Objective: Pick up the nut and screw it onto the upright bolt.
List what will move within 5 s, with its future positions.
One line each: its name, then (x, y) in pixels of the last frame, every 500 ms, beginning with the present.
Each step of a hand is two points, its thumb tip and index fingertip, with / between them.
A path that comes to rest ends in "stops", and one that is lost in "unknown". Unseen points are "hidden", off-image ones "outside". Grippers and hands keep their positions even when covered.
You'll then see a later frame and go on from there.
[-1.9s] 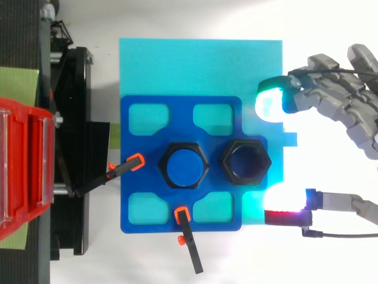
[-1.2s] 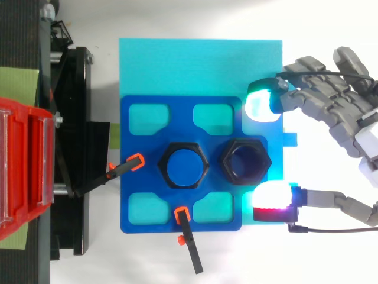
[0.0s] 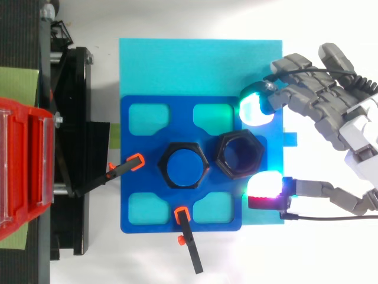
black hex nut: (239, 154) (239, 154) (239, 154) (239, 154) (239, 154) (239, 154) (239, 154) (241, 158) (242, 160) (241, 165) (245, 169)
robot hand with glowing fingertips: (259, 182)/(255, 114) (255, 187)/(247, 114) (250, 192)/(239, 114) (246, 198)/(232, 114) (248, 195)/(233, 113) (249, 195)/(233, 114) (249, 195)/(233, 117) (249, 192)/(235, 124) (249, 190)/(236, 126) (248, 195)/(236, 131) (253, 201)/(241, 135)

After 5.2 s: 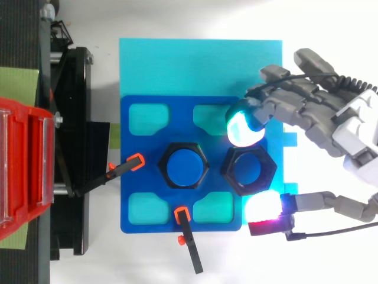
black hex nut: (249, 169) (270, 143) (224, 140) (207, 151) (191, 162) (187, 164) (184, 166) (181, 170) (180, 179) (181, 176) (181, 174)
robot hand with glowing fingertips: (258, 202)/(244, 135) (281, 183)/(266, 99) (233, 183)/(222, 92) (217, 193)/(203, 106) (201, 202)/(184, 120) (196, 203)/(179, 123) (191, 204)/(175, 126) (187, 205)/(170, 131) (183, 207)/(164, 143) (184, 201)/(166, 138) (185, 196)/(169, 133)

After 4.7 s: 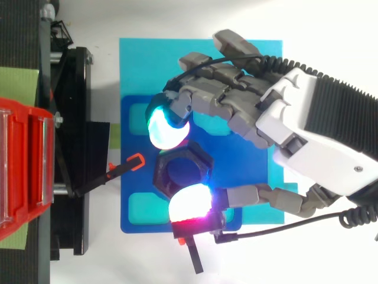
robot hand with glowing fingertips: (184, 198)/(167, 136) (185, 195)/(171, 131) (187, 193)/(171, 128) (187, 189)/(171, 122) (189, 192)/(161, 123) (191, 196)/(151, 125) (193, 200)/(141, 127) (190, 229)/(139, 153) (189, 244)/(141, 169) (189, 235)/(147, 169) (188, 221)/(152, 163)

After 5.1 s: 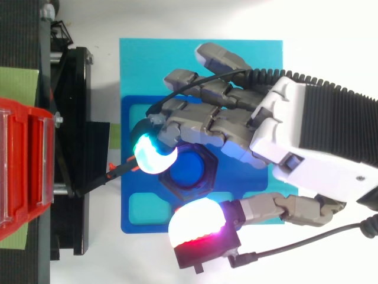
robot hand with glowing fingertips: (188, 217)/(154, 160) (191, 195)/(159, 148) (194, 167)/(178, 128) (197, 150)/(191, 124) (194, 163)/(160, 127) (192, 176)/(130, 130) (191, 199)/(134, 151) (190, 199)/(151, 150) (191, 194)/(157, 144) (195, 172)/(174, 131) (199, 150)/(189, 119)

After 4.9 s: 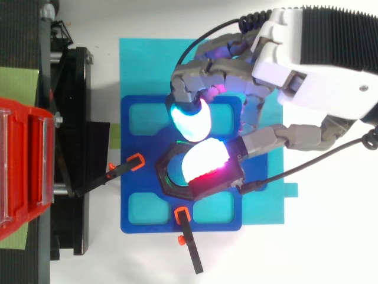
robot hand with glowing fingertips: (198, 156)/(193, 127) (202, 127)/(174, 86) (195, 170)/(145, 120) (189, 209)/(123, 152) (193, 218)/(134, 165) (196, 221)/(137, 167) (199, 203)/(152, 154) (202, 180)/(170, 138) (205, 160)/(182, 122) (206, 144)/(167, 96) (202, 155)/(145, 102)

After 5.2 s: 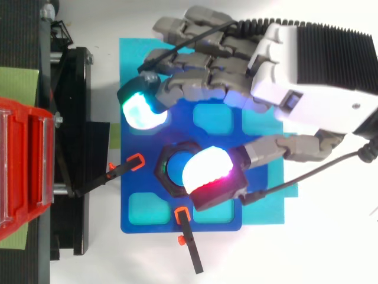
robot hand with glowing fingertips: (199, 165)/(142, 117) (198, 196)/(146, 147) (198, 202)/(148, 152) (203, 179)/(165, 137) (207, 150)/(199, 125) (207, 136)/(183, 98) (200, 146)/(147, 90) (195, 174)/(139, 123) (195, 189)/(144, 140) (195, 204)/(149, 157) (201, 175)/(168, 134)

